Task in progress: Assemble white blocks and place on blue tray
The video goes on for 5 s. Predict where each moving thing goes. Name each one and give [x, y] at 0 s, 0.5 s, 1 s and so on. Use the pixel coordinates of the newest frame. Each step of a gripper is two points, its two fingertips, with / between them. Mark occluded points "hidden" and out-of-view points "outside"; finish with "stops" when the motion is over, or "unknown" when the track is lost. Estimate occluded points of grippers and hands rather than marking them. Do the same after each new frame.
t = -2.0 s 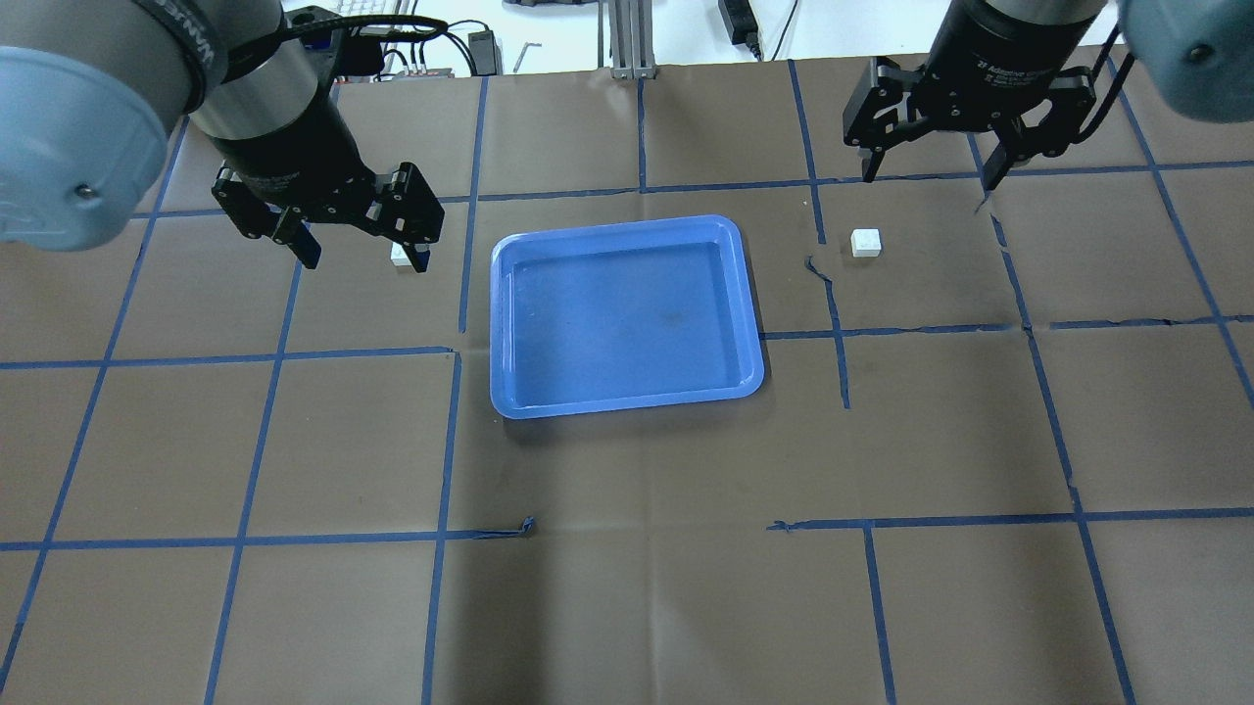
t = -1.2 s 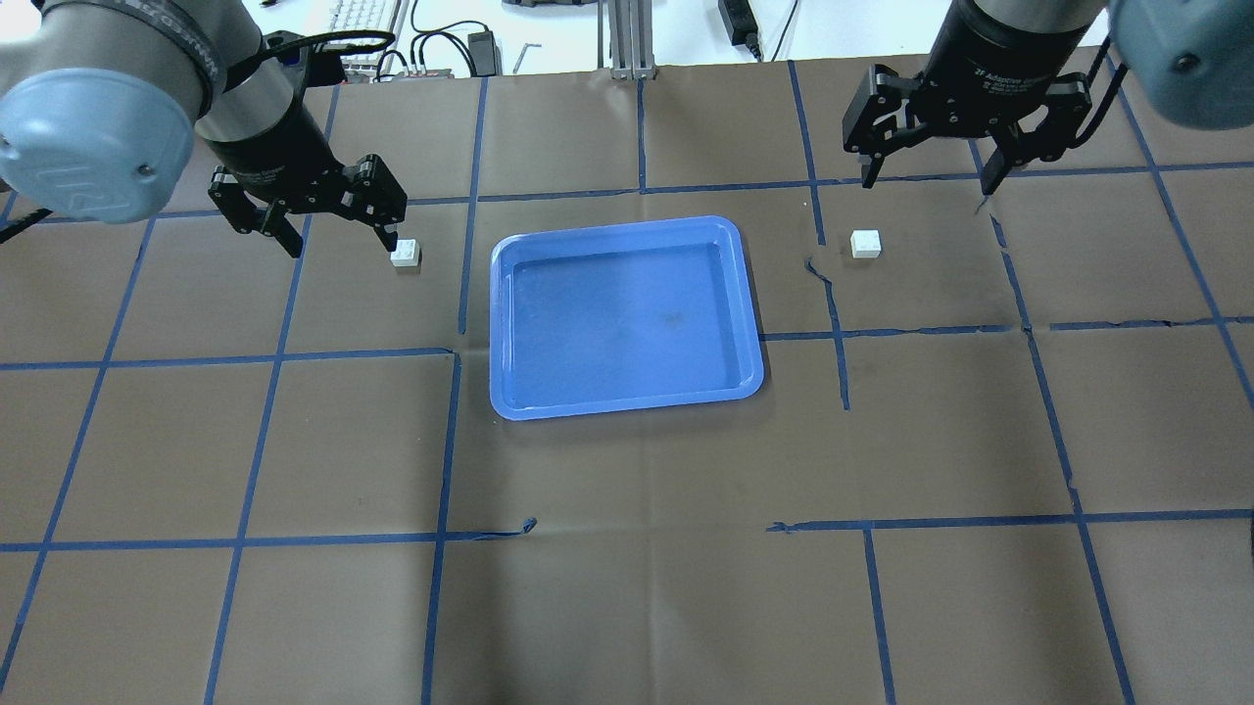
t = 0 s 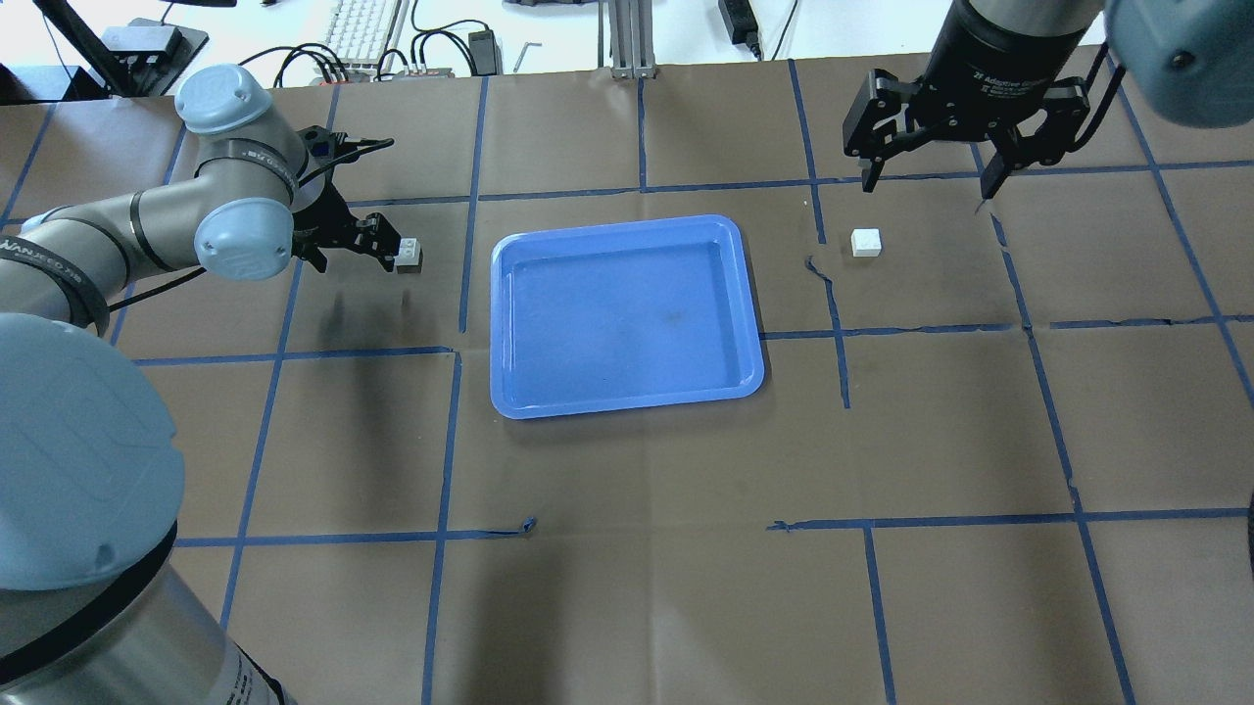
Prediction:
white block: [406, 253] [406, 253] [406, 253] [396, 250] [447, 268] [537, 299] hidden hidden hidden [611, 325] [611, 325]
robot's left gripper: [332, 263]/[393, 262] [349, 252]/[410, 250] [363, 248]/[417, 247] [382, 249]/[404, 249] [443, 245]/[466, 249] [567, 285]/[583, 303] [607, 304]/[612, 327] [611, 303]/[616, 326] [605, 305]/[612, 343] [535, 256]/[554, 321] [385, 246]/[444, 308]
robot's right gripper: [869, 187]/[978, 193] [870, 181]/[979, 185] [885, 194]/[978, 161] [936, 198]/[971, 128] [963, 196]/[954, 127] [958, 214]/[942, 153] [920, 232]/[911, 175] [889, 269]/[882, 214] [881, 279]/[875, 224] [876, 272]/[871, 227] [875, 250]/[873, 228]

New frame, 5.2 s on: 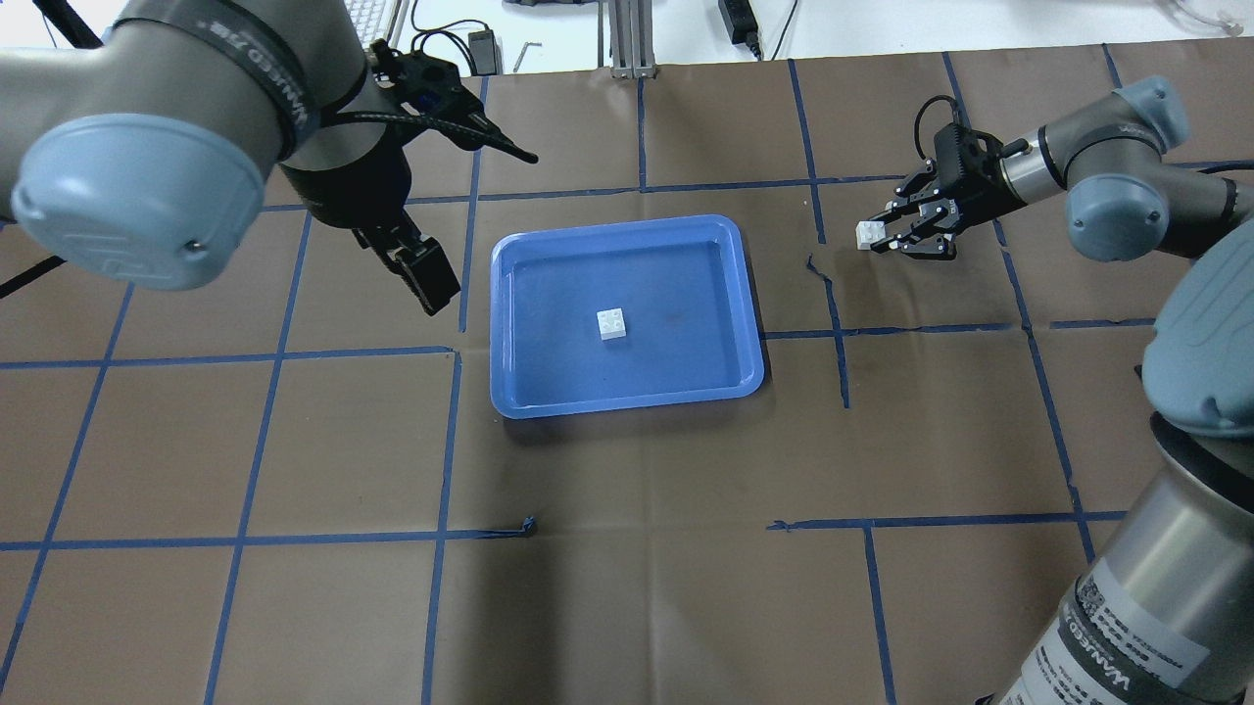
white block: [870, 235] [852, 216] [760, 261] [707, 282] [654, 303] [645, 311] [637, 319] [637, 321] stops
robot's left gripper: [346, 249]/[424, 295] [309, 254]/[406, 262] [304, 242]/[404, 240] stops
robot's right gripper: [882, 230]/[880, 208] [858, 227]/[854, 203] [752, 280]/[746, 255] [675, 298]/[675, 274] [658, 314]/[659, 291] [648, 325]/[648, 302] [641, 331]/[642, 309] [642, 334]/[642, 311] stops

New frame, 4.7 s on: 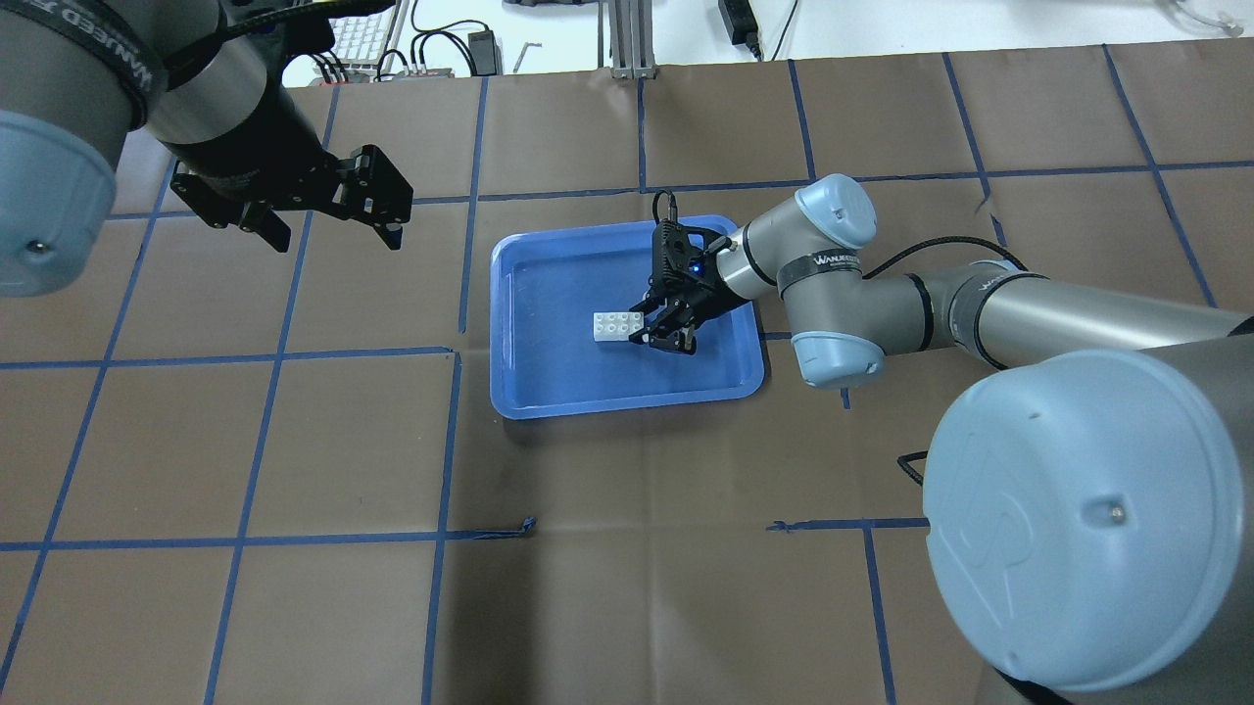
robot's right gripper: [637, 337]/[637, 314] [634, 338]/[634, 316] [634, 336]/[634, 314] [634, 337]/[634, 314] [634, 339]/[634, 313] [634, 338]/[635, 307] [649, 297]/[664, 241] [712, 263]/[745, 212] [792, 248]/[846, 202] [862, 220]/[945, 194] [856, 195]/[957, 183]

